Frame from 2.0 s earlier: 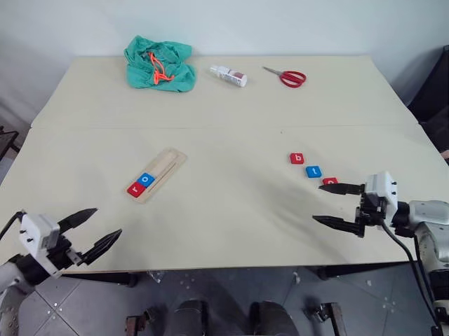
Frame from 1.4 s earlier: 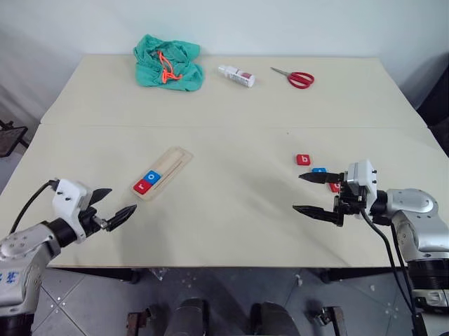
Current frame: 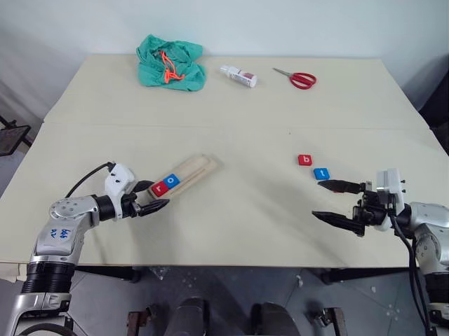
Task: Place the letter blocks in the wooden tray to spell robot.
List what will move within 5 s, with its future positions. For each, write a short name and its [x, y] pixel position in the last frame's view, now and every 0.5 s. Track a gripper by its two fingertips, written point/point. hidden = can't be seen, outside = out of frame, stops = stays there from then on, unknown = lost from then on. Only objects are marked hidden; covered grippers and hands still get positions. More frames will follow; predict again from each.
wooden tray: [183, 178] [233, 200] [254, 220] [258, 222] [258, 222] [257, 222] [256, 222] [255, 222] [252, 221] stops
red letter r block: [160, 188] [203, 204] [223, 218] [228, 218] [228, 218] [227, 218] [227, 218] [226, 218] [223, 218] stops
blue letter o block: [171, 181] [218, 200] [238, 218] [243, 218] [243, 218] [242, 218] [242, 218] [241, 219] [238, 218] stops
red letter b block: [305, 160] [305, 160] [305, 160] [305, 160] [305, 159] [305, 159] [304, 159] [302, 158] [298, 157] [299, 157] [296, 154]
left gripper: [155, 183]/[170, 200] [203, 194]/[209, 220] [224, 207]/[226, 235] [227, 204]/[229, 235] [215, 200]/[218, 233] [203, 196]/[206, 230] [195, 194]/[198, 229] [192, 196]/[194, 232] [189, 198]/[189, 234] [186, 202]/[189, 238] [186, 202]/[189, 239]
right gripper: [317, 183]/[311, 212] [337, 193]/[334, 222] [338, 199]/[334, 228] [340, 200]/[335, 228] [346, 199]/[331, 219] [353, 198]/[328, 211] [354, 194]/[323, 202] [345, 175]/[315, 182] [324, 152]/[297, 161] [305, 147]/[284, 156] [301, 148]/[284, 156]

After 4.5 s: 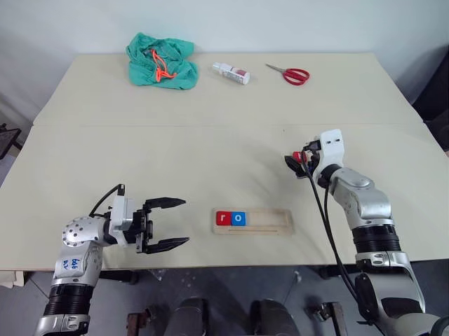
red letter b block: [300, 157] [296, 154] [298, 156] [312, 195] [315, 211] [312, 216] [311, 216] [307, 209] [301, 199] [265, 211] [253, 218]
left gripper: [186, 202]/[189, 238] [186, 202]/[189, 239] [185, 203]/[187, 241] [181, 199]/[183, 235] [184, 198]/[184, 234] [186, 197]/[186, 233] [189, 199]/[188, 234] [188, 204]/[187, 241] [186, 208]/[185, 246] [186, 207]/[185, 245] [185, 210]/[184, 248]
right gripper: [305, 147]/[284, 156] [301, 149]/[284, 156] [303, 153]/[290, 157] [319, 193]/[303, 196] [322, 208]/[306, 212] [325, 205]/[295, 210] [322, 204]/[308, 230] [312, 199]/[304, 221] [304, 192]/[299, 207] [266, 202]/[264, 220] [254, 210]/[252, 226]

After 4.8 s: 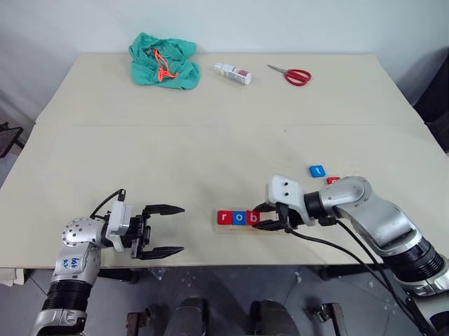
left gripper: [185, 210]/[184, 248] [185, 210]/[184, 249] [186, 210]/[186, 248] [187, 209]/[187, 248] [188, 209]/[187, 248] [189, 206]/[189, 244] [190, 201]/[191, 237] [190, 196]/[192, 231] [191, 195]/[192, 230] [192, 200]/[192, 236] [191, 205]/[191, 242]
right gripper: [253, 209]/[252, 226] [255, 210]/[253, 226] [255, 215]/[253, 227] [256, 220]/[253, 228] [254, 223]/[252, 227] [276, 209]/[272, 219] [321, 197]/[305, 211] [356, 199]/[329, 211] [365, 197]/[336, 206] [356, 185]/[328, 191] [344, 183]/[324, 187]

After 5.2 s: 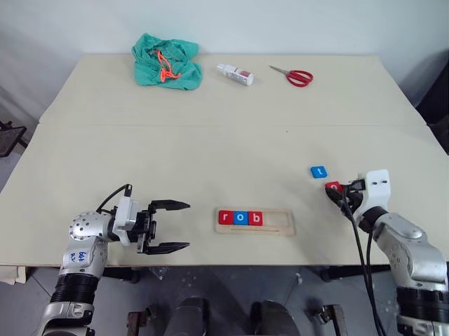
red letter o block: [334, 188] [318, 211] [316, 215] [313, 214] [305, 212] [297, 210] [276, 213] [271, 218] stops
right gripper: [341, 185]/[326, 188] [327, 208]/[308, 212] [328, 212]/[302, 217] [326, 203]/[306, 223] [312, 202]/[299, 221] [297, 201]/[291, 218] [274, 204]/[272, 221] [268, 205]/[267, 225] [274, 202]/[271, 226] [284, 204]/[282, 216] [288, 205]/[287, 211]

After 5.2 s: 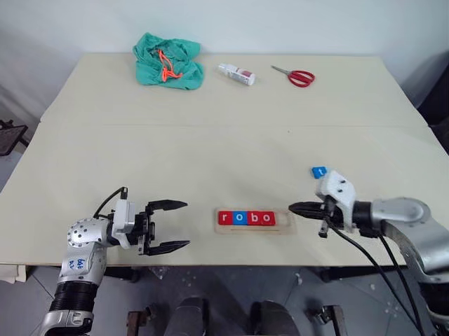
blue letter t block: [320, 172] [318, 172] [317, 171] [316, 171] [316, 179] [318, 200] [312, 206] [308, 212] [307, 208] [304, 204] [295, 210]
right gripper: [289, 206]/[288, 209] [336, 186]/[317, 193] [341, 176]/[314, 183] [328, 167]/[305, 172] [324, 175]/[305, 180] [324, 196]/[307, 200] [322, 201]/[300, 210] [321, 206]/[297, 223] [314, 202]/[299, 216] [307, 196]/[299, 210] [296, 202]/[291, 217]

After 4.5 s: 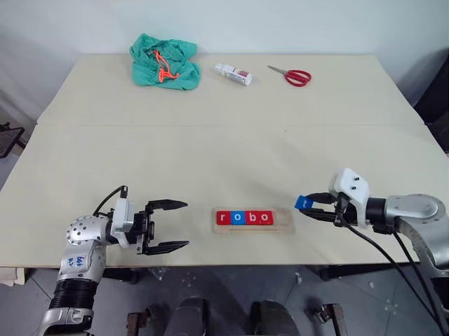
red letter r block: [223, 218] [223, 218] [223, 218] [225, 222] [227, 229] [227, 230] [225, 230] stops
blue letter t block: [304, 204] [295, 210] [286, 215] [280, 215] [279, 210] [279, 209] [277, 210] stops
right gripper: [307, 196]/[299, 210] [296, 202]/[291, 217] [286, 207]/[283, 223] [278, 207]/[278, 229] [281, 199]/[280, 228] [290, 200]/[288, 218] [287, 203]/[285, 213] [284, 208]/[283, 211] [283, 212]/[282, 215] [281, 215]/[280, 218] [280, 216]/[280, 220]

